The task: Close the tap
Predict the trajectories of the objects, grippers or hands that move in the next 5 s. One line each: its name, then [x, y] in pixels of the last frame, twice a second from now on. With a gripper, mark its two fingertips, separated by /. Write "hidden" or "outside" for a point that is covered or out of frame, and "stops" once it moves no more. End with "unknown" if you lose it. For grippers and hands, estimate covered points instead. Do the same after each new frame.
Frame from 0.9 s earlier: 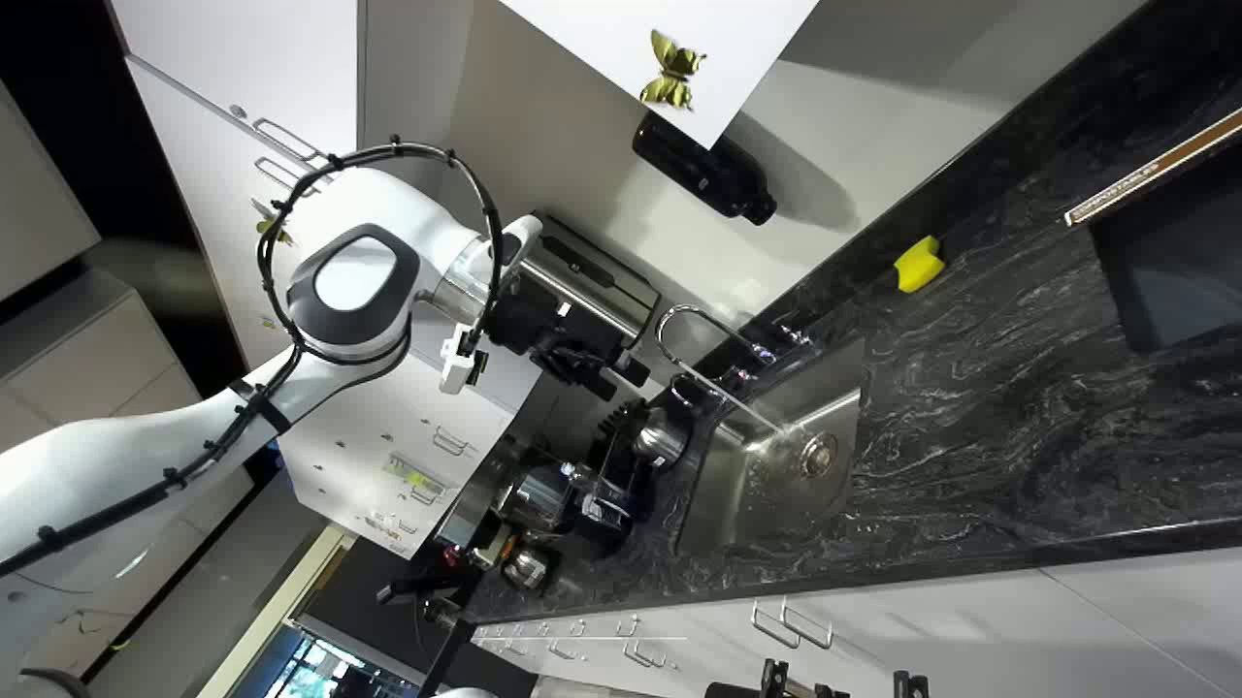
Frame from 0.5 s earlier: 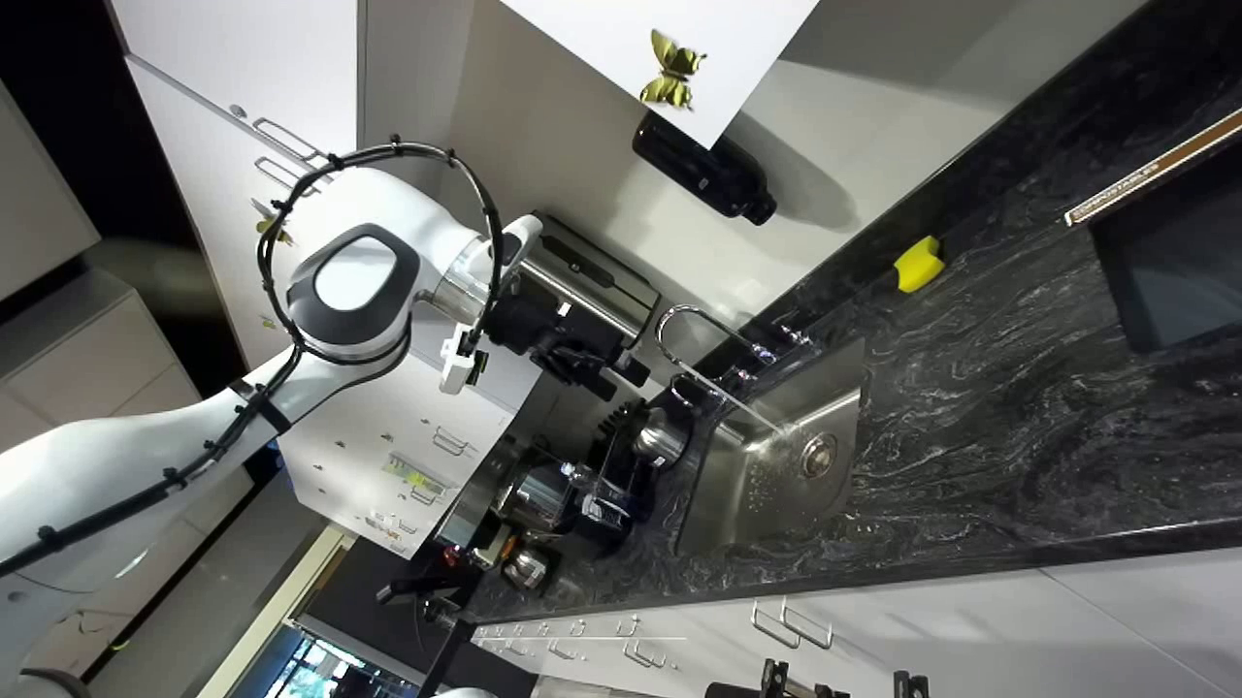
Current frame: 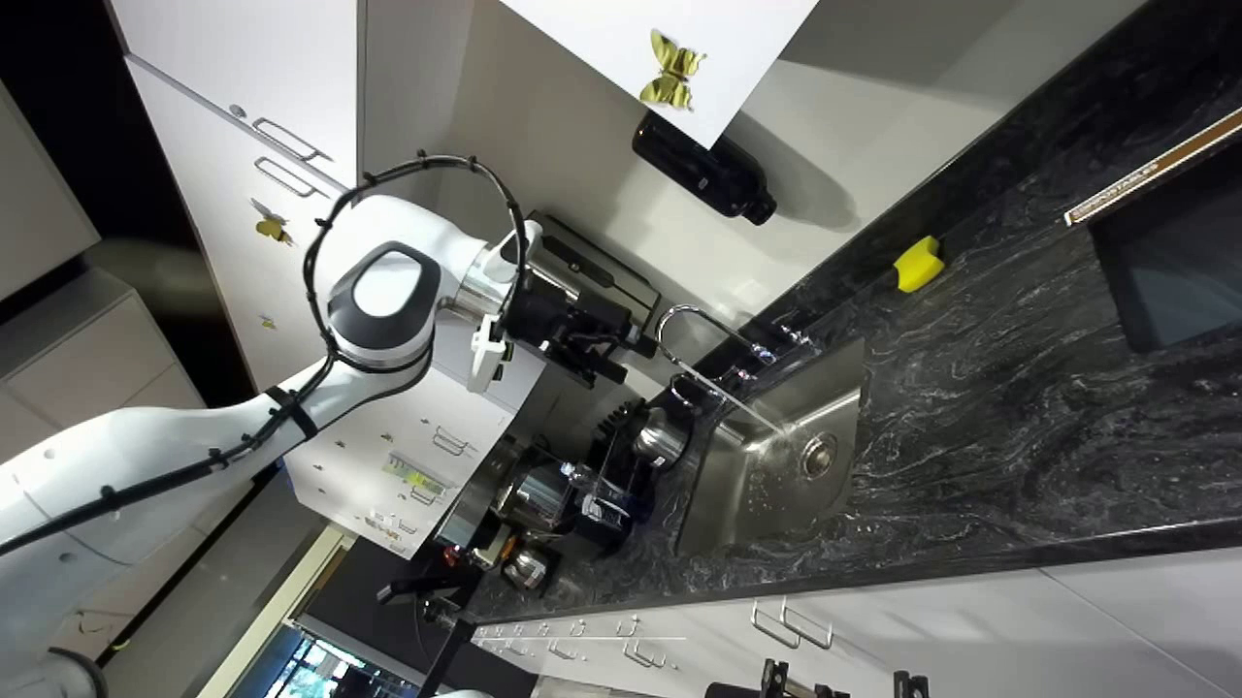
gripper: [653, 350]/[625, 375] [692, 330]/[665, 364] [728, 321]/[700, 356] [729, 320]/[701, 355] [739, 316]/[711, 352] [756, 308]/[731, 344] [777, 308]/[751, 343] [776, 304]/[751, 339] [792, 307]/[768, 342] [794, 317]/[777, 343] [792, 326]/[788, 332]

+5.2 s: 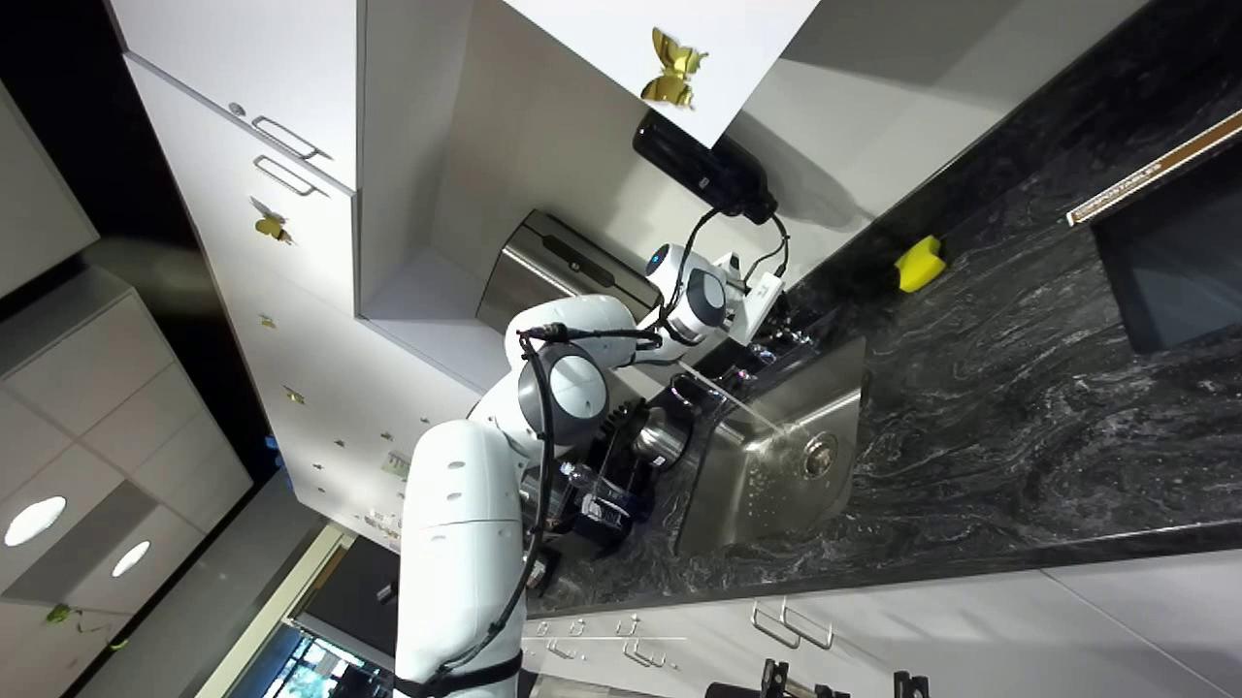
gripper: [791, 328]/[789, 331] [794, 325]/[792, 328] [796, 321]/[794, 325] [796, 320]/[795, 323] [796, 319]/[795, 322] [797, 318]/[796, 321] [797, 317]/[796, 320] [796, 292]/[789, 315] [791, 277]/[781, 316] [781, 280]/[769, 317] [762, 274]/[751, 312]

